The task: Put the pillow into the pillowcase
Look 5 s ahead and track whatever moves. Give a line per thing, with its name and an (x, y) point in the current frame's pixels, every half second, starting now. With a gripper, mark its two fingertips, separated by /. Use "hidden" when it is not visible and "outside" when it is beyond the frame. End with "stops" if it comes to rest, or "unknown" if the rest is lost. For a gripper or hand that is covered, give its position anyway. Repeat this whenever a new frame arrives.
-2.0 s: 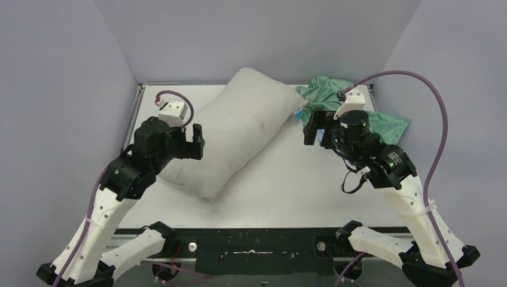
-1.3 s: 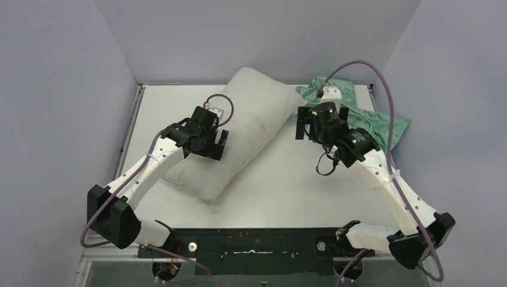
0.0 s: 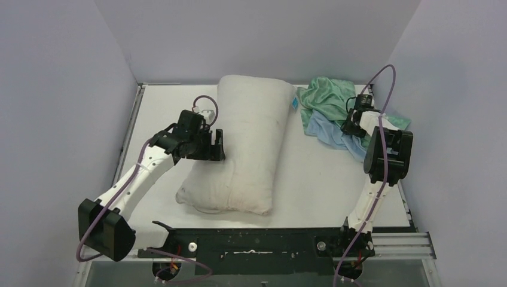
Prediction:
white pillow: (243, 147) (249, 148) (255, 148) (260, 149) stops
blue and green pillowcase: (347, 117) (341, 120) (335, 124) (328, 126) (325, 124) (319, 124) (264, 123) (253, 144) (234, 148) (220, 146) (209, 146)
robot's left gripper: (205, 156)/(223, 157) (241, 164)/(248, 165) (242, 139)/(255, 145) (251, 135)/(261, 147) (271, 138)/(279, 147) (257, 128)/(257, 128) (154, 89)/(154, 89) (155, 98)/(155, 98) (118, 100)/(118, 100) (92, 79)/(92, 79) (81, 81)/(81, 81)
robot's right gripper: (349, 134)/(355, 136) (366, 73)/(366, 73) (374, 65)/(374, 65) (354, 66)/(354, 66) (350, 67)/(350, 67) (347, 73)/(347, 73) (346, 83)/(346, 83) (312, 93)/(315, 93) (283, 121)/(299, 119) (302, 129)/(322, 132) (299, 143)/(313, 149)

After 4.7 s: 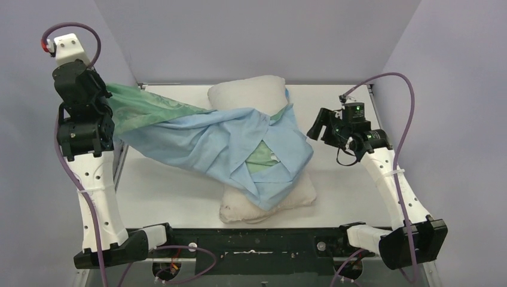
white pillow: (260, 149) (262, 149) (279, 151) (326, 160) stops
blue and green pillowcase: (217, 145) (211, 147) (226, 154) (229, 161) (222, 167) (220, 170) (221, 170) (226, 168) (253, 155) (252, 165) (252, 165)
robot's left gripper: (85, 82)/(85, 82) (92, 83)/(92, 83) (129, 98)/(129, 98) (145, 102)/(145, 102) (152, 107)/(152, 107) (156, 110)/(156, 110) (158, 113)/(158, 113) (157, 115)/(157, 115) (161, 121)/(161, 121) (168, 128)/(177, 121) (174, 157)/(182, 144)
robot's right gripper: (308, 134)/(325, 140) (287, 149)/(300, 154) (326, 147)/(326, 147) (352, 135)/(364, 138) (285, 133)/(294, 131) (248, 139)/(255, 134) (256, 140)/(259, 136) (269, 130)/(269, 130) (349, 113)/(349, 113) (334, 128)/(334, 128) (328, 127)/(328, 127)

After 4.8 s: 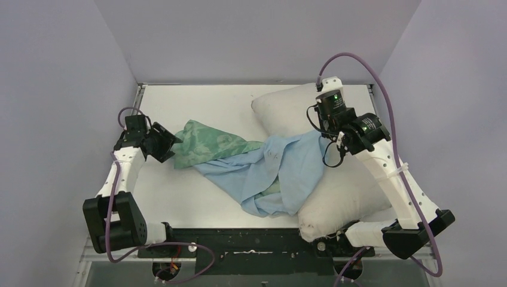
blue and green pillowcase: (252, 165) (252, 165) (252, 165) (252, 165) (253, 165) (219, 128) (209, 143) (201, 159) (207, 161) (209, 153) (210, 154)
robot's left gripper: (174, 152)/(181, 142) (177, 166)/(185, 152) (177, 169)/(185, 156) (180, 167)/(185, 155) (170, 131)/(170, 131) (71, 36)/(71, 36) (12, 36)/(12, 36) (24, 26)/(24, 26) (145, 48)/(145, 48) (171, 47)/(174, 44) (179, 77)/(188, 68)
robot's right gripper: (330, 125)/(330, 125) (325, 126)/(325, 126) (323, 127)/(323, 127) (323, 128)/(323, 128) (317, 127)/(317, 127) (335, 106)/(335, 106) (354, 164)/(354, 164) (356, 123)/(356, 123) (308, 135)/(308, 135) (303, 133)/(310, 132) (315, 130)/(340, 130)

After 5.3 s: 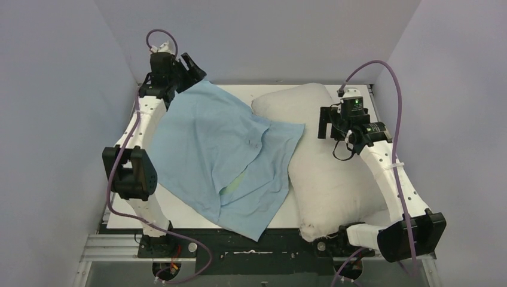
white pillow: (326, 160) (332, 153) (340, 140) (334, 135) (324, 144) (318, 138) (309, 125) (322, 142) (330, 161) stops
robot's left gripper: (192, 81)/(204, 74) (219, 134)/(232, 134) (207, 139)/(223, 143) (199, 139)/(218, 143) (206, 137)/(224, 140) (202, 107)/(220, 105) (218, 105)/(229, 103) (244, 126)/(251, 125) (253, 141)/(259, 140) (249, 145)/(257, 145) (228, 144)/(238, 147)
robot's right gripper: (323, 132)/(348, 132) (326, 130)/(327, 130) (346, 107)/(346, 107) (336, 102)/(336, 102) (324, 116)/(324, 115) (315, 117)/(315, 116) (310, 102)/(310, 102) (325, 118)/(326, 118) (333, 137)/(333, 136) (312, 133)/(329, 119) (277, 139)/(290, 122)

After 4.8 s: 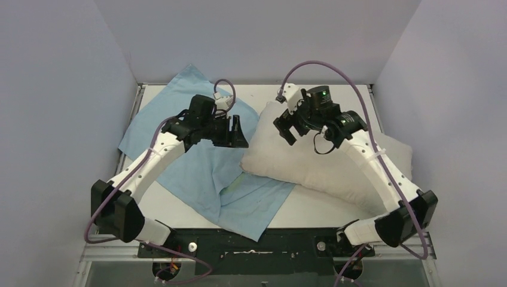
white pillow: (330, 163) (332, 163) (343, 159) (345, 159) (345, 159) (345, 162) (342, 174) (334, 175) (326, 175) (316, 178) (317, 173)
robot's left gripper: (237, 144)/(247, 145) (220, 152)/(231, 155) (239, 151)/(246, 154) (246, 155)/(253, 159) (245, 160)/(251, 164) (248, 160)/(248, 160) (252, 145)/(252, 145) (250, 141)/(250, 141) (252, 136)/(252, 136) (252, 136)/(252, 136) (248, 133)/(248, 133)
robot's right gripper: (282, 133)/(298, 115) (284, 134)/(284, 133) (310, 128)/(310, 128) (312, 130)/(313, 129) (313, 130)/(313, 129) (312, 131)/(312, 131) (303, 158)/(303, 158) (292, 172)/(292, 172) (279, 152)/(279, 152) (264, 163)/(264, 162) (270, 146)/(270, 145)

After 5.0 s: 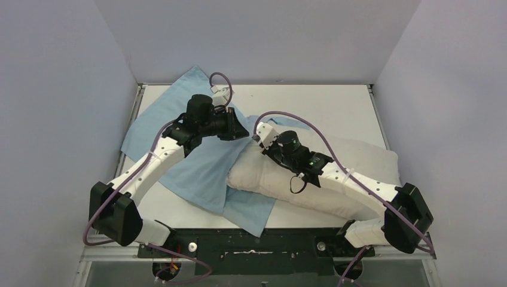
blue and green pillowcase: (213, 151) (210, 146) (210, 146) (210, 142) (209, 139) (208, 141) (208, 142) (208, 144) (210, 146) (216, 146) (219, 145)
robot's left gripper: (247, 133)/(248, 133) (222, 167)/(227, 168) (218, 172)/(224, 174) (225, 165)/(225, 165) (237, 163)/(237, 163) (244, 172)/(247, 172) (242, 131)/(253, 135) (250, 117)/(261, 121) (264, 122)/(264, 122) (278, 115)/(278, 115) (284, 118)/(284, 118)
robot's right gripper: (270, 145)/(270, 145) (270, 138)/(270, 138) (270, 138)/(270, 138) (271, 138)/(271, 137) (270, 135)/(270, 135) (267, 137)/(269, 136) (284, 114)/(301, 107) (287, 129)/(289, 128) (284, 131)/(284, 131) (283, 130)/(283, 130) (286, 121)/(286, 121)

